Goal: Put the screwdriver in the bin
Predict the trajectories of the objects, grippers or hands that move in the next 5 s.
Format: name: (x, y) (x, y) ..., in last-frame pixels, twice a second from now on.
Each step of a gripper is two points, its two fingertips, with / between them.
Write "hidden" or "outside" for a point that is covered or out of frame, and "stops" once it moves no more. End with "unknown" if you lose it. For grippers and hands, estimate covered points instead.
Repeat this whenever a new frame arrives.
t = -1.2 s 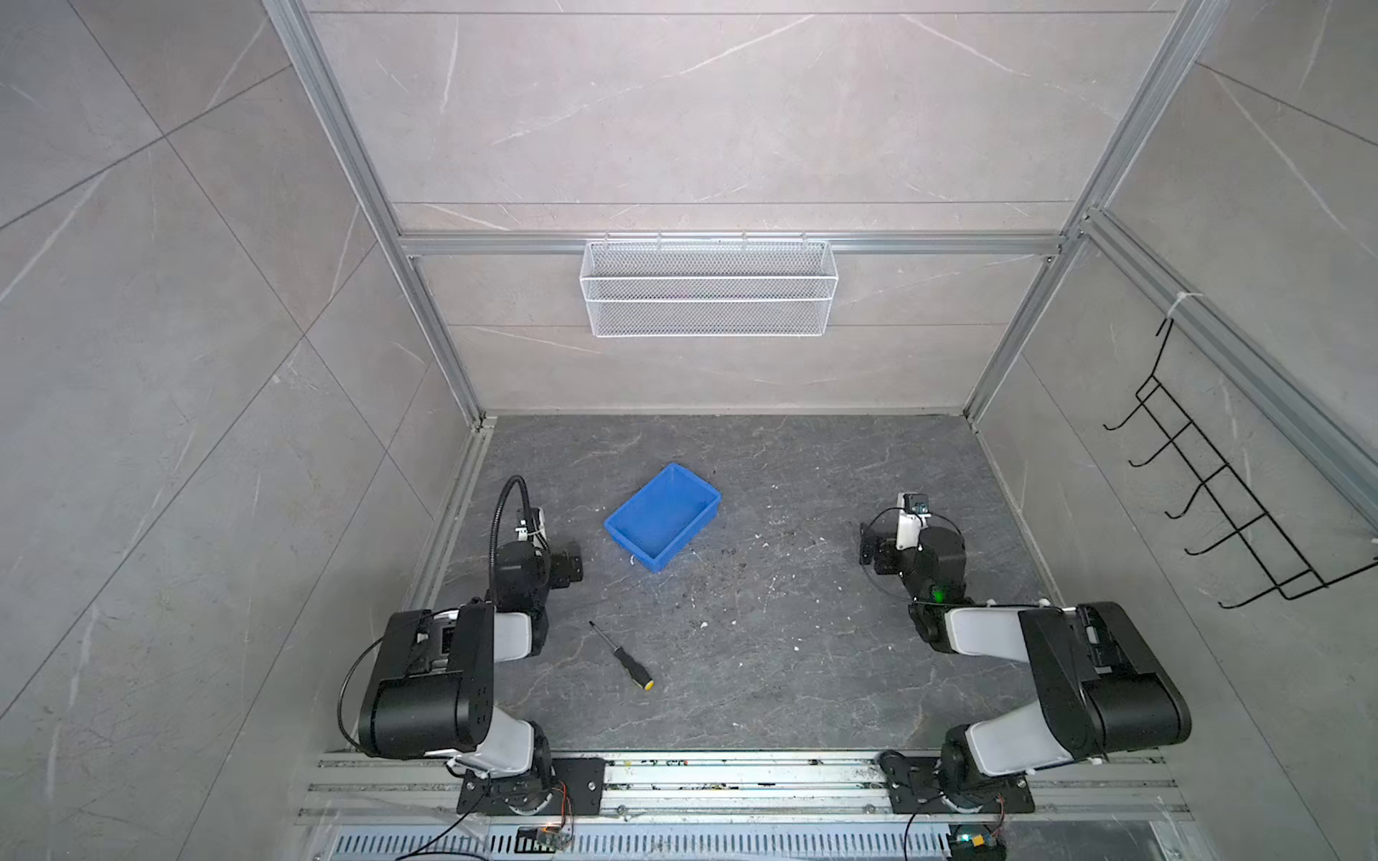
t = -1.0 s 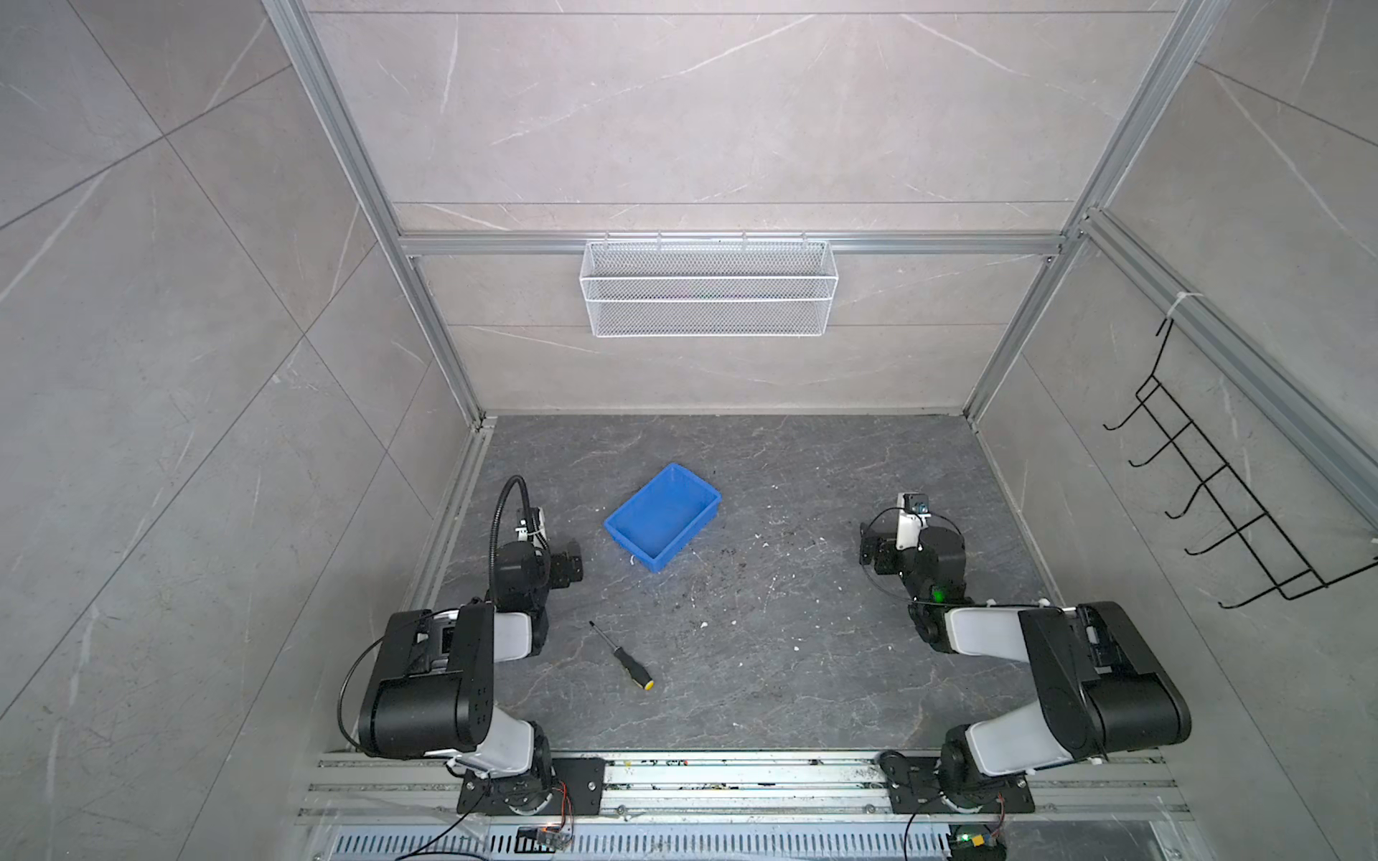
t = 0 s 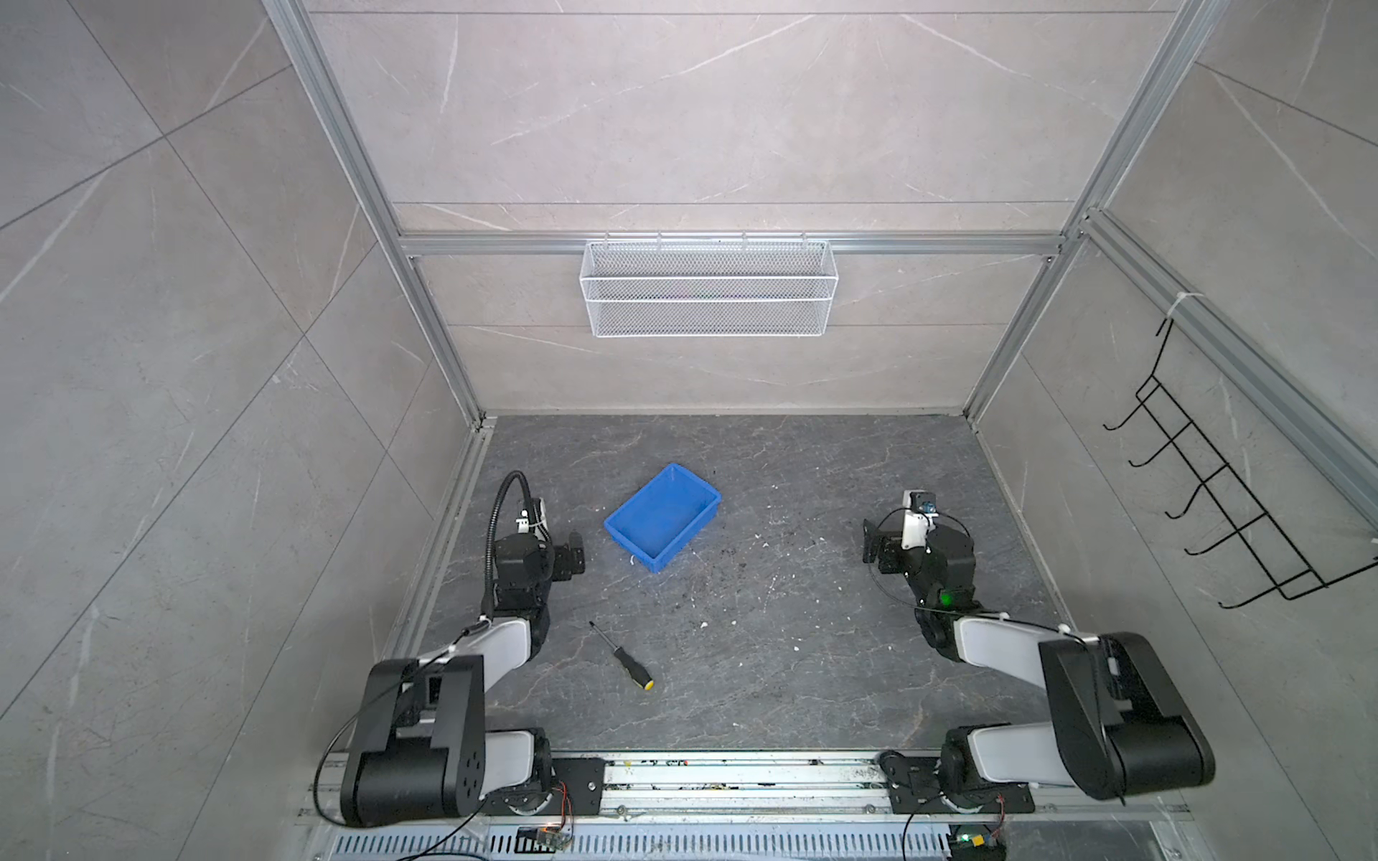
black and yellow screwdriver: (624, 659) (624, 659) (624, 659) (624, 659) (624, 659) (622, 661) (614, 663) (603, 644) (596, 620) hidden hidden
left gripper: (583, 568)/(581, 540) (600, 570)/(603, 543) (614, 588)/(629, 565) (595, 652)/(634, 619) (590, 697)/(642, 660) (604, 692)/(641, 672) (610, 686)/(629, 676) (601, 670)/(617, 662) (598, 632)/(612, 626) (610, 587)/(622, 582) (640, 530)/(643, 520)
right gripper: (866, 560)/(866, 523) (854, 573)/(837, 532) (830, 595)/(792, 556) (791, 626)/(740, 603) (780, 649)/(721, 637) (782, 657)/(721, 647) (781, 658)/(721, 646) (779, 654)/(720, 638) (774, 645)/(717, 623) (766, 633)/(712, 603) (761, 622)/(711, 588)

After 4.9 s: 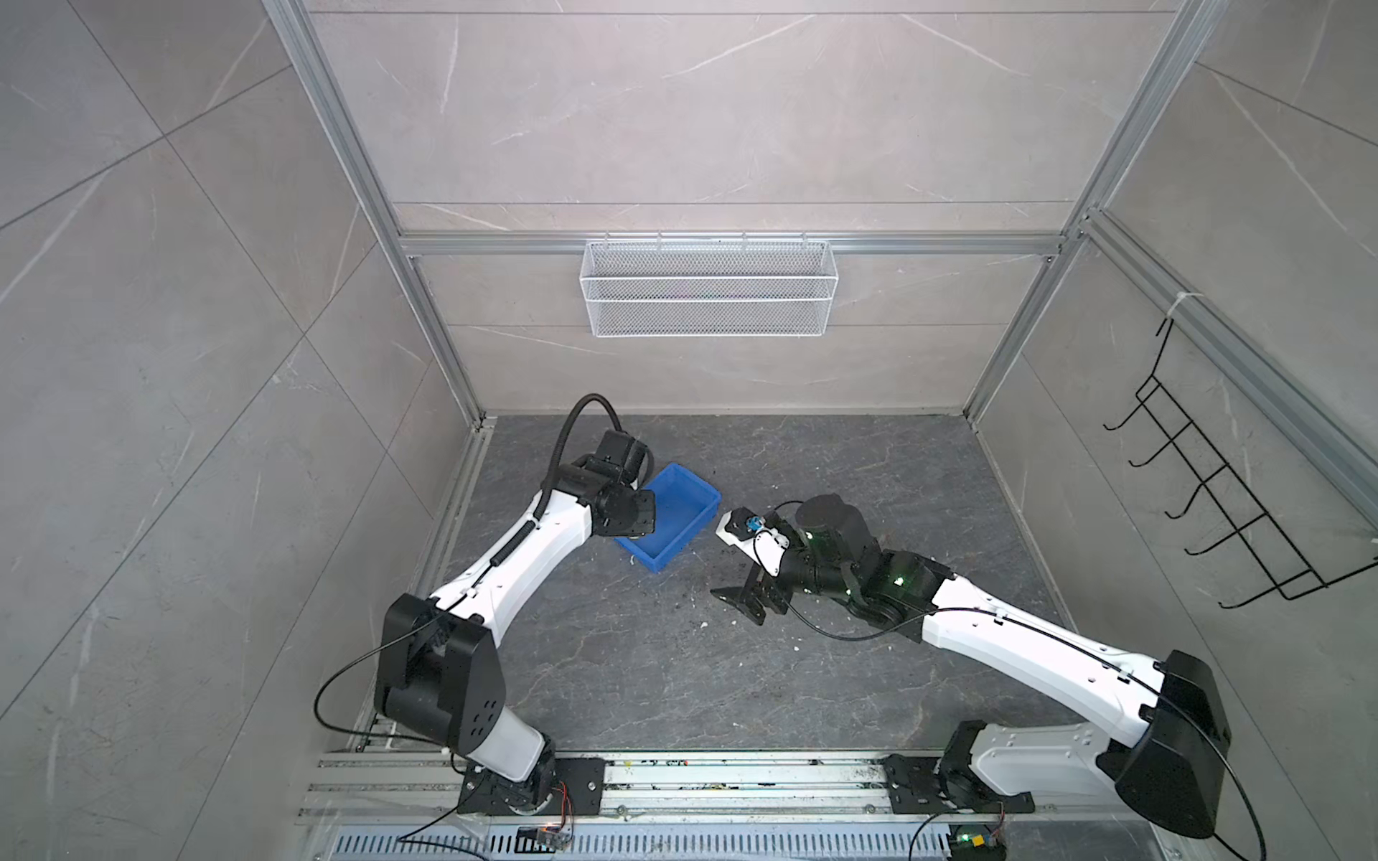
left gripper: (640, 534)/(644, 523) (644, 514)/(640, 506) (646, 514)/(640, 506) (646, 529)/(640, 519) (647, 539)/(640, 528) (655, 542)/(638, 526) (659, 530)/(639, 511) (642, 530)/(631, 505) (611, 551)/(611, 519) (593, 574)/(591, 541) (588, 576)/(585, 550)
right gripper: (760, 624)/(708, 592) (764, 611)/(721, 570) (769, 611)/(728, 568) (769, 611)/(728, 568) (769, 611)/(728, 568) (764, 610)/(723, 567) (759, 607)/(718, 564) (777, 588)/(742, 542) (819, 565)/(797, 517) (861, 563)/(854, 522) (869, 566)/(867, 527)

